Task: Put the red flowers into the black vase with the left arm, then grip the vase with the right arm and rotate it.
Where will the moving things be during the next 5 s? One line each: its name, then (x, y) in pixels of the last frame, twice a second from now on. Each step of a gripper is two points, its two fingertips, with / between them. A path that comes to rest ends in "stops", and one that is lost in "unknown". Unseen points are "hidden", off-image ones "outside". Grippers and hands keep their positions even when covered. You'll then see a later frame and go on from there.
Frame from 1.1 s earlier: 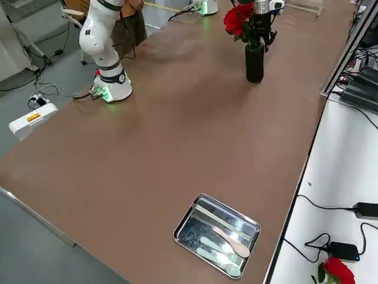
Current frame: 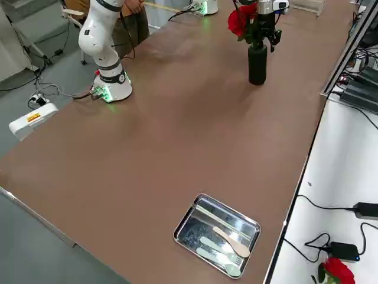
bunch of red roses: (246, 23) (246, 23) (246, 23) (247, 23) (248, 24) (251, 24) (254, 25) (256, 25) (257, 25) stops
robot's right gripper: (272, 50)/(262, 48) (273, 50)/(262, 48) (275, 50)/(261, 46) (274, 52)/(260, 47) (274, 55)/(261, 48) (274, 57)/(261, 49) (274, 58)/(262, 49) (273, 59)/(263, 48) (271, 61)/(261, 49) (270, 64)/(261, 51) (272, 64)/(263, 50)

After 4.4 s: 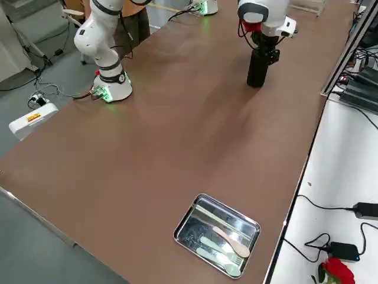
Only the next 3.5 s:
robot's right gripper: (270, 63)/(261, 50) (272, 65)/(263, 51) (264, 58)/(256, 42) (220, 46)/(226, 31) (214, 52)/(227, 41) (209, 63)/(223, 50) (206, 60)/(221, 47) (206, 60)/(221, 47)

